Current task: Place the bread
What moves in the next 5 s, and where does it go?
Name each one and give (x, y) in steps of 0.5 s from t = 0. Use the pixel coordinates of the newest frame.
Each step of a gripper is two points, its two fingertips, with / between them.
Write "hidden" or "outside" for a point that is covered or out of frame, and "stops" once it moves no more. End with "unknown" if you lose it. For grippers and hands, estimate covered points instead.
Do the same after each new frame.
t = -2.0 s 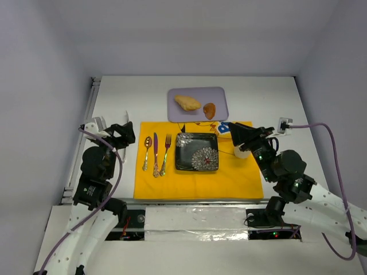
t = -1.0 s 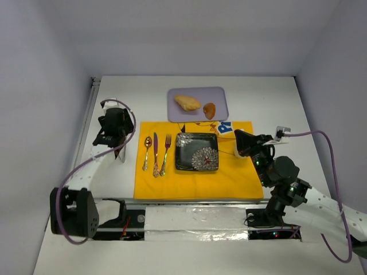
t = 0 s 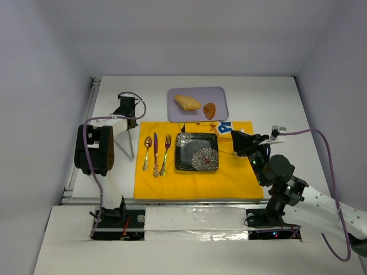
metal tongs: (122, 133) (112, 114) (138, 122) (153, 131) (161, 138) (163, 146) (163, 145) (163, 144) (164, 143) (164, 140) (166, 136)
robot's left gripper: (128, 125)/(128, 124) (119, 101)/(120, 101) (146, 108)/(147, 108) (157, 118)/(157, 119) (163, 129)/(163, 130) (166, 139)/(166, 139) (164, 137)/(164, 138) (165, 134)/(165, 135) (166, 131)/(165, 133) (165, 126)/(164, 138) (163, 124)/(167, 136)
robot's right gripper: (232, 130)/(235, 130) (220, 132)/(233, 132) (187, 140)/(199, 134) (159, 157)/(168, 149) (150, 163)/(157, 152) (146, 162)/(152, 150) (147, 166)/(152, 156) (152, 171)/(156, 161) (157, 168)/(161, 160) (163, 160)/(169, 154) (165, 154)/(173, 148)

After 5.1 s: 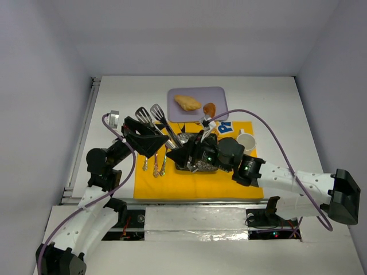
metal tongs: (166, 136) (178, 118) (207, 118) (217, 124) (217, 118) (216, 120) (219, 133) (205, 152) (199, 144) (209, 124) (206, 120)
small brown bread: (209, 111) (209, 111) (209, 111) (209, 111) (209, 111) (209, 111) (208, 120) (190, 141) (187, 147) stops
robot's left gripper: (163, 124)/(168, 136) (162, 127)/(170, 136) (148, 129)/(163, 137) (142, 132)/(160, 139) (141, 133)/(159, 140) (141, 133)/(159, 140) (140, 132)/(158, 139) stops
robot's right gripper: (166, 153)/(174, 147) (174, 132)/(182, 130) (201, 130)/(210, 132) (214, 133)/(224, 135) (212, 128)/(223, 129) (214, 130)/(219, 131) (219, 138)/(224, 138) (202, 165)/(207, 165) (198, 158)/(207, 157) (203, 133)/(213, 134) (198, 129)/(207, 130)

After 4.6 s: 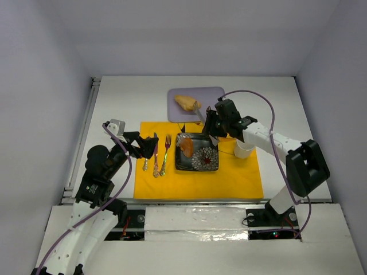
metal tongs: (208, 122) (206, 119) (204, 118) (220, 130) (234, 147) (228, 160) (226, 147) (246, 116) (265, 107) (272, 113) (272, 118)
large golden croissant: (188, 103) (188, 103) (188, 103) (200, 113) (211, 127) (204, 145) (206, 146) stops
robot's right gripper: (203, 131)/(213, 133) (197, 128)/(206, 130) (200, 125)/(204, 126) (213, 127)/(216, 127) (231, 158)/(235, 159) (225, 171)/(230, 171) (224, 163)/(233, 163) (242, 125)/(250, 126) (268, 112)/(273, 115) (266, 126)/(272, 127) (265, 125)/(280, 128)

